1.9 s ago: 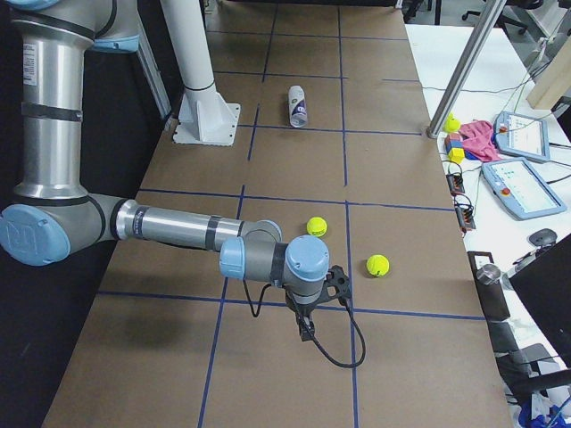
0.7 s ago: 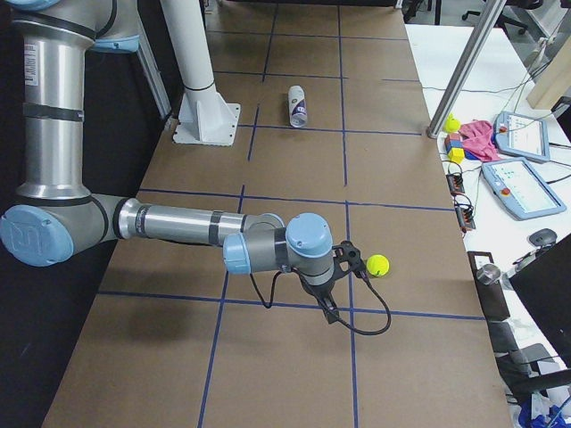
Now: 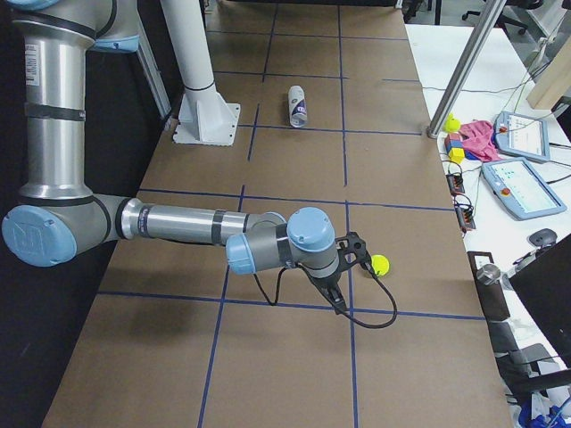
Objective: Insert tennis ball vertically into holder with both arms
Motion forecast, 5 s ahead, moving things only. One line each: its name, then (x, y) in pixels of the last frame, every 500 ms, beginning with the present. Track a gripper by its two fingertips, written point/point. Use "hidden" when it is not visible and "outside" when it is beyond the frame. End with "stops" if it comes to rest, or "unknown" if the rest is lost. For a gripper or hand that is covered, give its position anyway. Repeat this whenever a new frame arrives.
robot's left gripper: outside (353, 17)/(339, 23) (341, 38)/(324, 40) (325, 60)/(307, 60) (322, 68)/(303, 68) (315, 77)/(296, 80) (307, 91)/(288, 95) (304, 102)/(285, 106) (305, 109)/(286, 113) (308, 115)/(290, 120) (309, 119)/(291, 123)

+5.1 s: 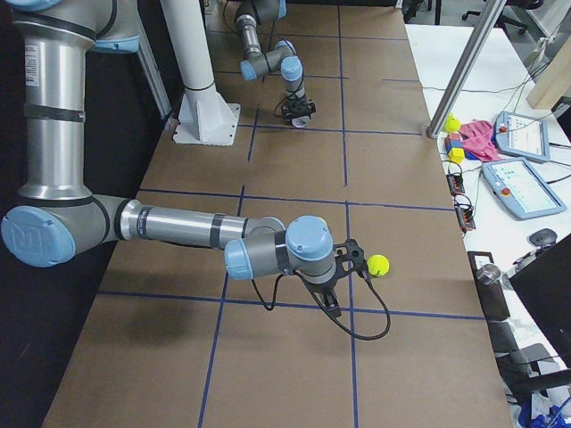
white tennis ball can: (298, 107) (302, 102) (306, 98) (309, 93) (311, 87) (313, 85) (314, 94) (313, 100) (311, 103) stops
robot's left gripper: (309, 120)/(291, 124) (308, 120)/(293, 123) (313, 111)/(297, 115) (322, 106)/(306, 112) (324, 92)/(307, 97) (324, 73)/(307, 78) (326, 82)/(311, 88) (323, 92)/(308, 97) stops
robot's right gripper: (321, 279)/(333, 310) (321, 279)/(333, 310) (321, 279)/(333, 310) (321, 279)/(333, 310) (321, 280)/(333, 311) (321, 280)/(333, 310) (322, 279)/(334, 310) (322, 279)/(334, 310) (322, 277)/(335, 308) (330, 240)/(342, 268) (321, 205)/(331, 230)

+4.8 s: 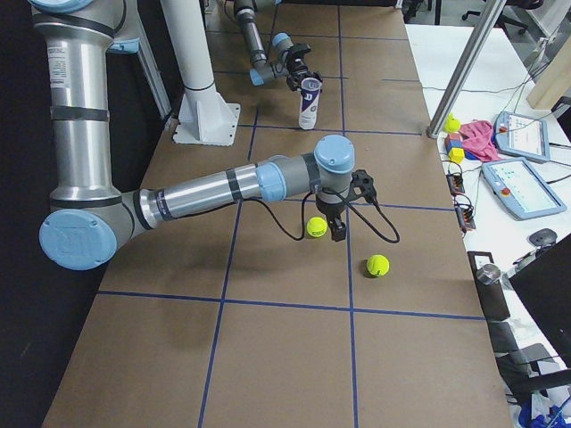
yellow tennis ball: (317, 226) (317, 226) (317, 226) (317, 226) (317, 226) (317, 226) (318, 224) (318, 213) (317, 163) (315, 113) (312, 90)
robot's right gripper: (325, 214)/(337, 240) (318, 197)/(327, 221) (315, 205)/(324, 226) (312, 203)/(321, 224) (315, 209)/(324, 229) (310, 215)/(319, 234) (311, 220)/(319, 238) (315, 212)/(321, 225) (316, 161)/(322, 174) (311, 99)/(313, 112) (305, 75)/(306, 88)

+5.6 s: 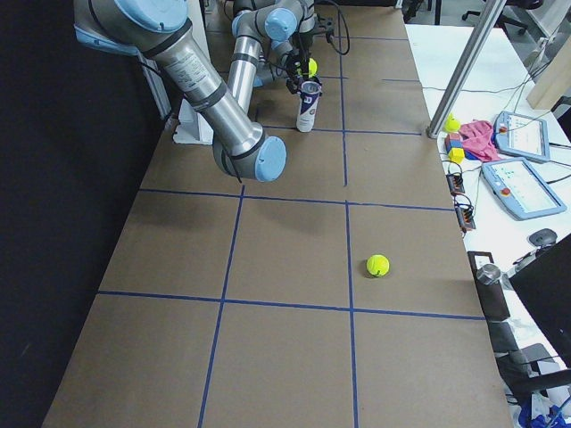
robot's right gripper: (306, 65)/(306, 77) (313, 60)/(313, 71) (317, 65)/(317, 75) (315, 69)/(316, 79) (313, 69)/(314, 81) (312, 67)/(313, 81) (319, 68)/(321, 82) (338, 95)/(345, 109) (348, 139)/(361, 155) (349, 186)/(367, 204) (364, 234)/(383, 254)

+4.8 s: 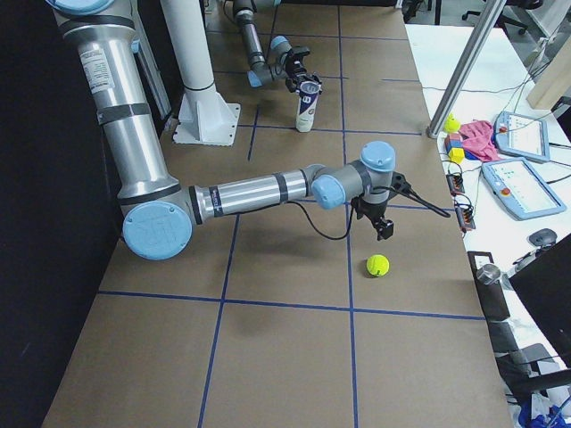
yellow tennis ball: (377, 266) (377, 266) (377, 266) (377, 266) (377, 266) (380, 259) (382, 252) (385, 245) (382, 202) (362, 147) (327, 90)
robot's right gripper: (359, 215)/(378, 234) (366, 246)/(386, 266) (367, 247)/(387, 267) (368, 250)/(387, 269) (368, 253)/(387, 272) (365, 257)/(385, 274) (364, 261)/(384, 278) (373, 252)/(387, 264) (377, 198)/(387, 210) (357, 134)/(363, 147) (323, 88)/(326, 100)

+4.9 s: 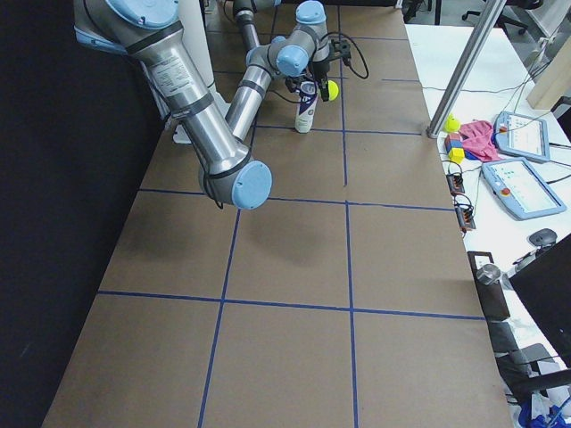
yellow tennis ball: (328, 91) (315, 80) (306, 72) (310, 70) (314, 67) hidden hidden hidden hidden hidden hidden
robot's left gripper: (320, 95)/(304, 99) (321, 94)/(304, 99) (321, 94)/(304, 99) (321, 94)/(304, 99) (320, 95)/(304, 100) (321, 95)/(304, 100) (321, 95)/(304, 100) (321, 94)/(304, 100) (323, 92)/(304, 98) (323, 85)/(304, 91) (323, 78)/(304, 84)
robot's right gripper: (326, 91)/(329, 104) (304, 75)/(307, 87) (301, 71)/(303, 82) (306, 65)/(308, 75) (309, 66)/(311, 76) (309, 69)/(311, 79) (310, 68)/(312, 81) (309, 67)/(312, 80) (309, 66)/(311, 80) (311, 66)/(314, 79) (322, 69)/(327, 84)

